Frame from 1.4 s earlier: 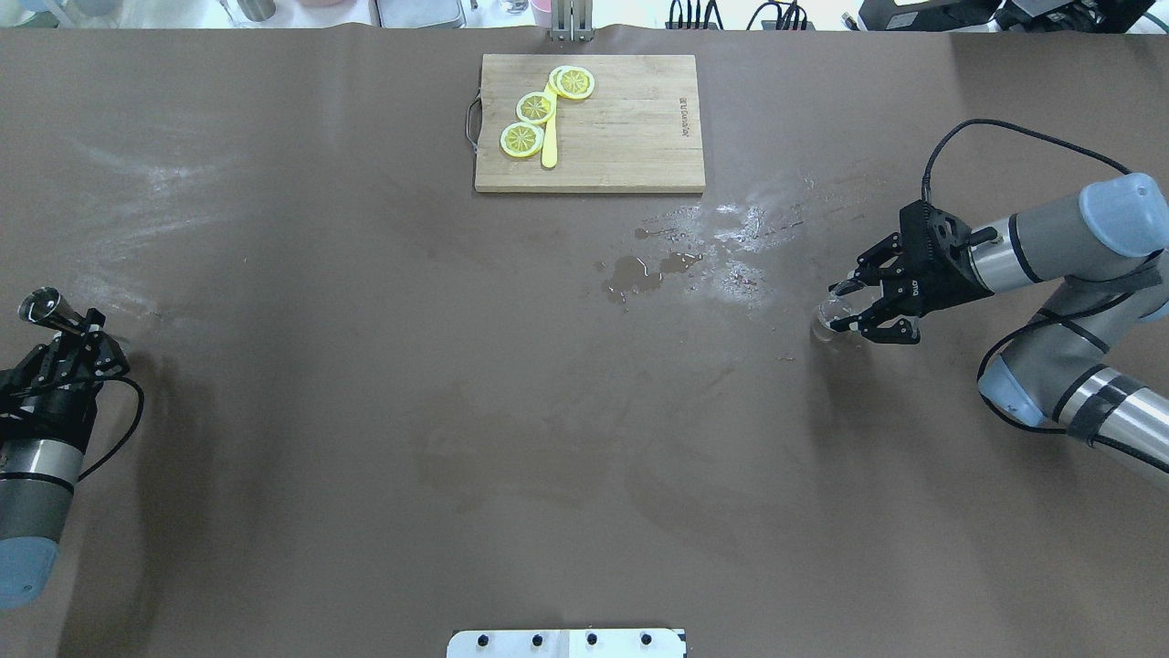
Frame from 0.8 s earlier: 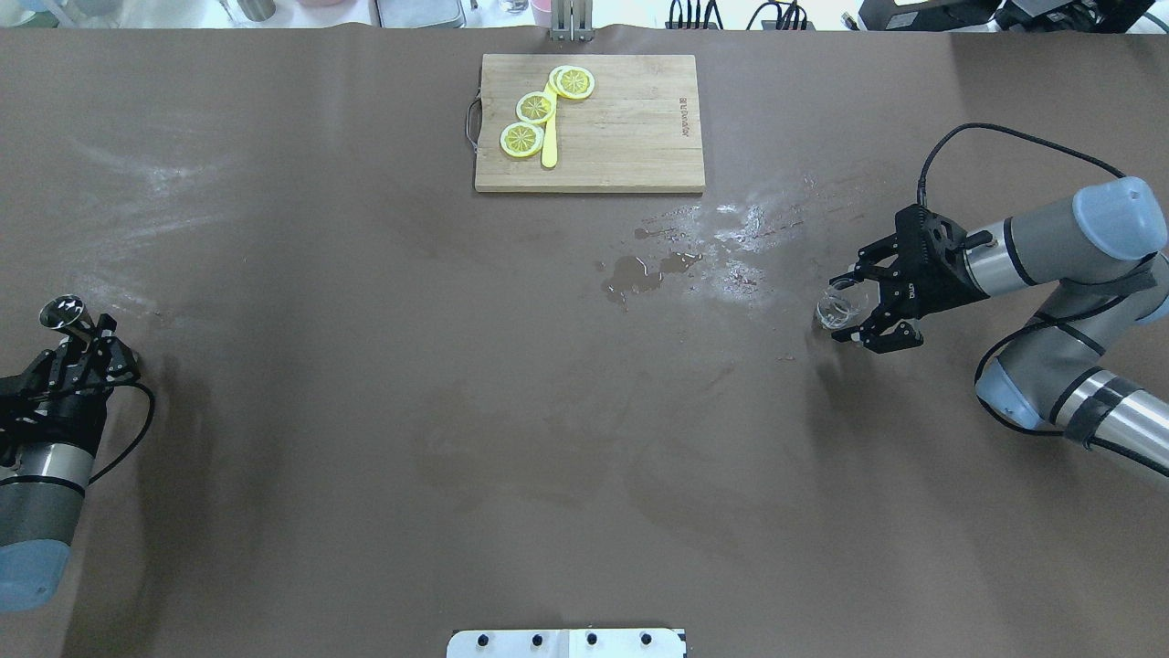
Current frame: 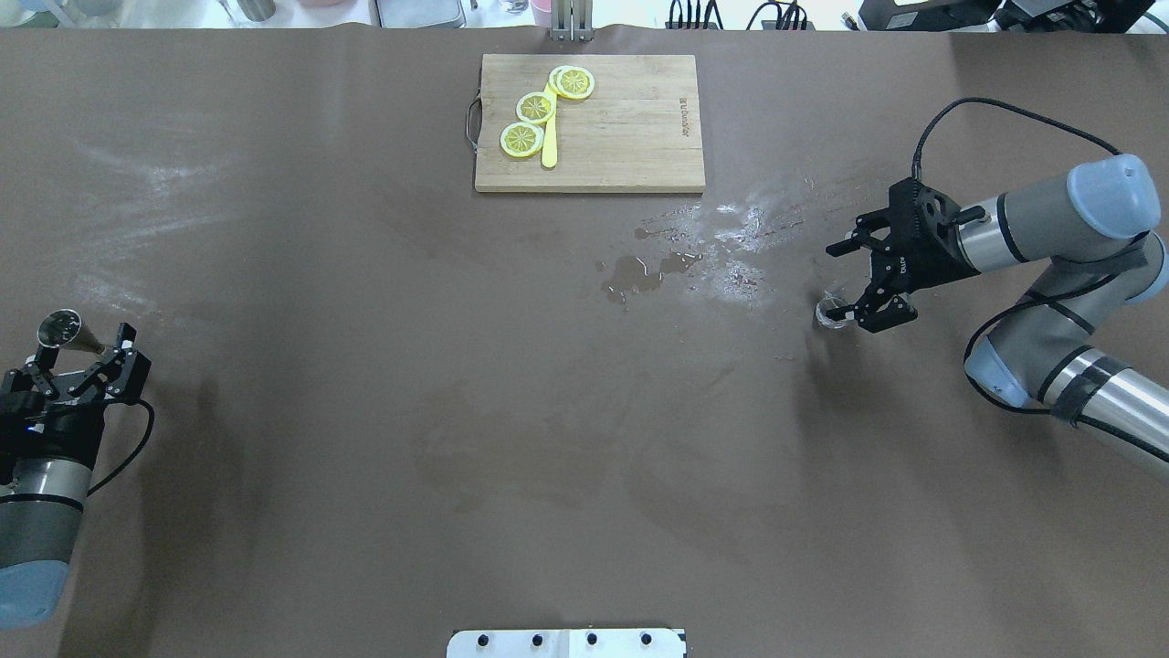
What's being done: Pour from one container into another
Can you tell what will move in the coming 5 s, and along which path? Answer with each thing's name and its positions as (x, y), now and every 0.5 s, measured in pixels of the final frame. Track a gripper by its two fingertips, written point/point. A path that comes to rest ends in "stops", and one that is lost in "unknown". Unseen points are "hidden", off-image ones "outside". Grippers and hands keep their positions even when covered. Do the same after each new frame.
robot's left gripper: (55, 338)/(127, 327) (27, 349)/(103, 342) outside/(76, 336) outside/(60, 329) (85, 326)/(167, 315) (175, 298)/(255, 289) (166, 212)/(240, 195) outside/(76, 134) outside outside outside
robot's right gripper: (827, 314)/(828, 255) (809, 268)/(816, 211) (826, 205)/(848, 160) (918, 100)/(965, 74) (1016, 84)/(1081, 74) (1093, 118)/(1166, 101) (1155, 116)/outside outside outside outside outside

